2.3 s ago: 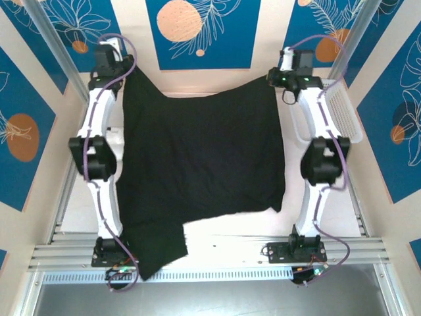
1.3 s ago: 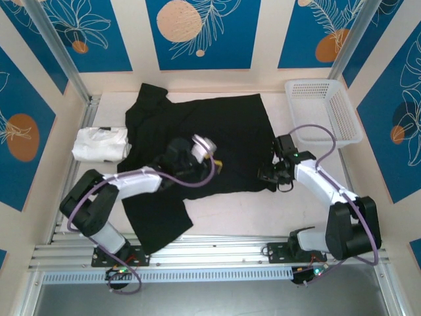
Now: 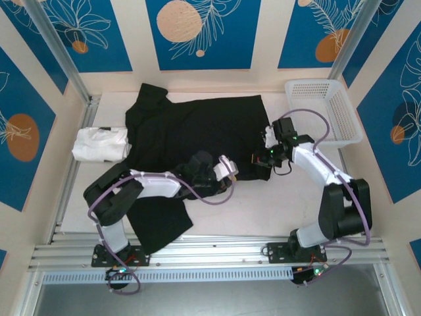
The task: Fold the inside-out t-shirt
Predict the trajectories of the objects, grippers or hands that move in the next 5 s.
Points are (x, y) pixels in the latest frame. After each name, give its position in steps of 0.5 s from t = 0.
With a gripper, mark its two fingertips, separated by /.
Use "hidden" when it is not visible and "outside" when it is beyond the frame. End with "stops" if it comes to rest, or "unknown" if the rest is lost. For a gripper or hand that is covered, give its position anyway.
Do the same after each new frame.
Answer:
robot's left gripper: (237, 176)/(237, 176) (228, 171)/(228, 171) (229, 170)/(229, 170) (229, 170)/(229, 170) (228, 172)/(228, 172) (228, 172)/(228, 172) (228, 173)/(228, 173) (234, 167)/(234, 167) (229, 169)/(229, 169) stops
robot's right gripper: (253, 161)/(254, 161) (253, 156)/(259, 157) (246, 174)/(257, 174) (259, 163)/(264, 163) (260, 165)/(268, 165) (252, 165)/(258, 165) (254, 164)/(254, 164) (266, 157)/(266, 157) (259, 157)/(260, 158) (262, 156)/(262, 156) (264, 158)/(264, 158)

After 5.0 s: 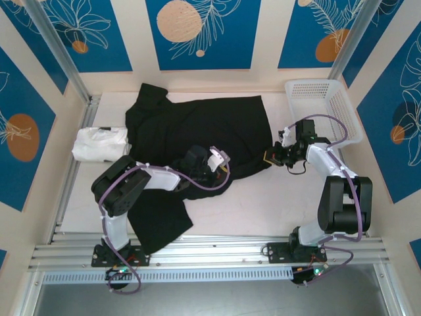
black t-shirt: (185, 153) (185, 153) (185, 153) (191, 145) (192, 145) (192, 145) (192, 143) (185, 140) (187, 152) (198, 152) (188, 119)
robot's left gripper: (231, 171)/(231, 171) (208, 162)/(217, 168) (166, 175)/(178, 173) (186, 146)/(198, 145) (157, 193)/(172, 194) (161, 213)/(173, 215) (163, 201)/(164, 201) (63, 113)/(63, 113) (53, 38)/(53, 38) (116, 47)/(116, 47) (86, 45)/(86, 45)
robot's right gripper: (264, 158)/(264, 158) (268, 155)/(269, 155) (269, 154)/(269, 154) (270, 154)/(270, 154) (270, 153)/(271, 153) (270, 153)/(271, 153) (270, 152)/(270, 152) (303, 116)/(303, 116) (337, 104)/(337, 103) (294, 85)/(294, 85) (306, 79)/(306, 79)

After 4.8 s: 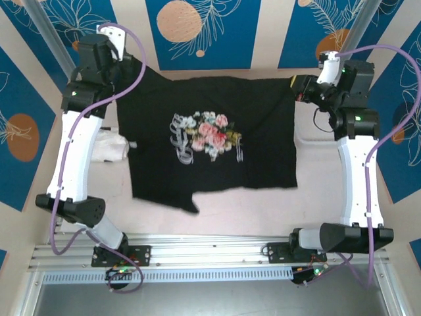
black t-shirt: (203, 134) (172, 103) (185, 162) (197, 163) stops
robot's left gripper: (115, 51)/(115, 51) (22, 48)/(22, 48) (55, 8)/(55, 8) (141, 57)/(141, 57) (148, 89)/(162, 88) (162, 129)/(174, 124) (174, 156)/(185, 152) (171, 163)/(185, 161) (173, 187)/(187, 188) (181, 214)/(195, 220) (169, 194)/(184, 193)
robot's right gripper: (293, 79)/(294, 79) (333, 87)/(333, 87) (335, 74)/(336, 74) (275, 82)/(276, 82) (255, 105)/(261, 106) (284, 159)/(293, 164) (288, 185)/(296, 192) (286, 193)/(293, 198) (286, 184)/(286, 184) (283, 175)/(283, 175) (281, 175)/(281, 175)

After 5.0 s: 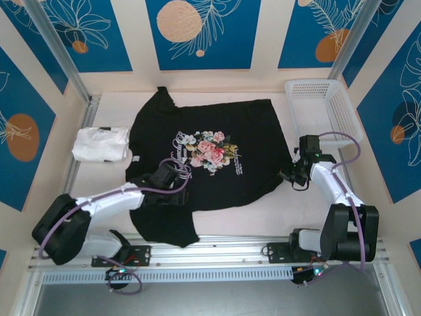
black t-shirt: (197, 160) (201, 155) (204, 151) (204, 151) (204, 151) (204, 151) (204, 151) (204, 151) (201, 146) (194, 133) (189, 122)
robot's left gripper: (169, 193)/(184, 193) (185, 164)/(200, 164) (163, 193)/(178, 193) (162, 217)/(175, 217) (167, 217)/(174, 217) (171, 211)/(171, 211) (169, 215)/(171, 215) (169, 216)/(174, 216) (167, 210)/(167, 210) (129, 137)/(129, 137) (66, 69)/(66, 69)
robot's right gripper: (281, 175)/(281, 175) (281, 174)/(282, 174) (281, 173)/(282, 173) (281, 173)/(281, 173) (280, 172)/(280, 173) (280, 173)/(280, 173) (280, 173)/(280, 173) (280, 173)/(280, 173) (280, 173)/(280, 173) (293, 128)/(294, 129) (333, 103)/(333, 103)

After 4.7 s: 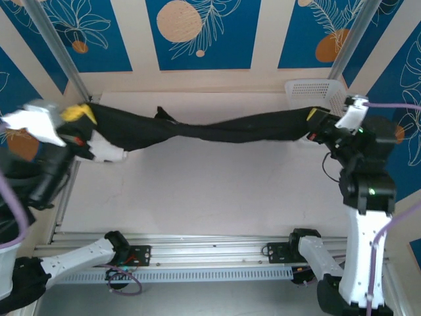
black t-shirt: (191, 128) (187, 117) (184, 107) (181, 97) (189, 130) (198, 163) (199, 166) (199, 165) (199, 165) (200, 161) (200, 157)
robot's left gripper: (84, 103)/(84, 103) (94, 59)/(94, 59) (109, 58)/(109, 58) (32, 56)/(32, 56) outside (135, 66)/(135, 66) (149, 99)/(160, 95) (145, 110)/(156, 102) (151, 119)/(162, 112) (153, 111)/(163, 104) (154, 107)/(165, 100)
robot's right gripper: (313, 110)/(313, 111) (318, 90)/(318, 90) (292, 87)/(292, 87) (326, 83)/(326, 83) (352, 87)/(353, 87) (284, 86)/(284, 86) (258, 107)/(265, 108) (250, 138)/(260, 141) (242, 127)/(251, 132) (251, 126)/(258, 131) (251, 120)/(259, 126)

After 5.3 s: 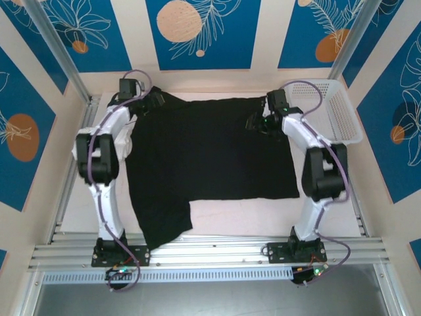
black t-shirt: (200, 157) (200, 157) (200, 157) (200, 157) (199, 157) (199, 157) (199, 157) (200, 156) (206, 151) (207, 139) (207, 136)
robot's left gripper: (150, 106)/(161, 98) (177, 138)/(188, 133) (174, 153)/(187, 149) (169, 163)/(182, 160) (154, 189)/(168, 185) (140, 218)/(152, 211) (143, 233)/(151, 228) (151, 227)/(151, 227) (144, 187)/(145, 187) (133, 156)/(133, 156) (131, 144)/(131, 144)
robot's right gripper: (250, 126)/(260, 130) (290, 177)/(300, 185) (290, 188)/(299, 196) (291, 190)/(295, 194) (288, 188)/(289, 188) (285, 183)/(285, 183) (284, 180)/(284, 180) (286, 180)/(287, 180) (290, 177)/(290, 178) (291, 164)/(291, 164) (290, 154)/(290, 154)

